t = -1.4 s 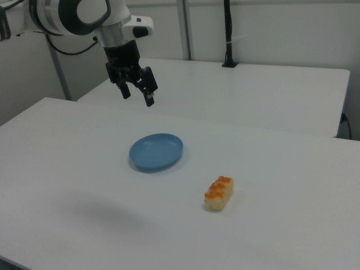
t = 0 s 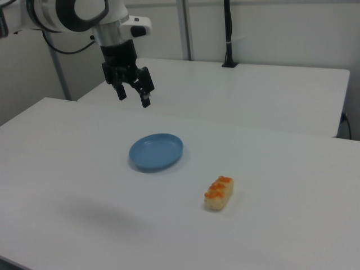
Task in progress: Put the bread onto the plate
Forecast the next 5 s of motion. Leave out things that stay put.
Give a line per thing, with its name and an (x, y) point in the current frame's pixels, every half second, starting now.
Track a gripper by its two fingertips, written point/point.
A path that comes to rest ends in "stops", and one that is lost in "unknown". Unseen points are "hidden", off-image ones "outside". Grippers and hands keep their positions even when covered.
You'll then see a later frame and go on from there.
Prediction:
golden bread loaf: (219, 193) (219, 193) (219, 193) (219, 193) (219, 193) (219, 193) (219, 193) (219, 193) (201, 180) (174, 162) (154, 148)
gripper: (147, 106)/(125, 99) (147, 106)/(123, 101) (148, 106)/(124, 102) (151, 107)/(126, 103) (191, 127)/(164, 124) (228, 162)/(201, 158) (236, 187)/(210, 181) (232, 193)/(208, 186) (217, 188)/(205, 185) (164, 151)/(155, 147) (163, 151)/(156, 146)

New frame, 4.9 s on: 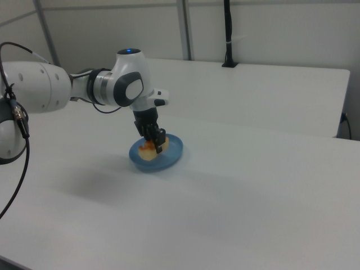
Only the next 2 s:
gripper: (160, 152)/(152, 148) (167, 153)/(154, 144) (171, 139)/(159, 128) (158, 113)/(138, 105) (133, 96)/(106, 89)

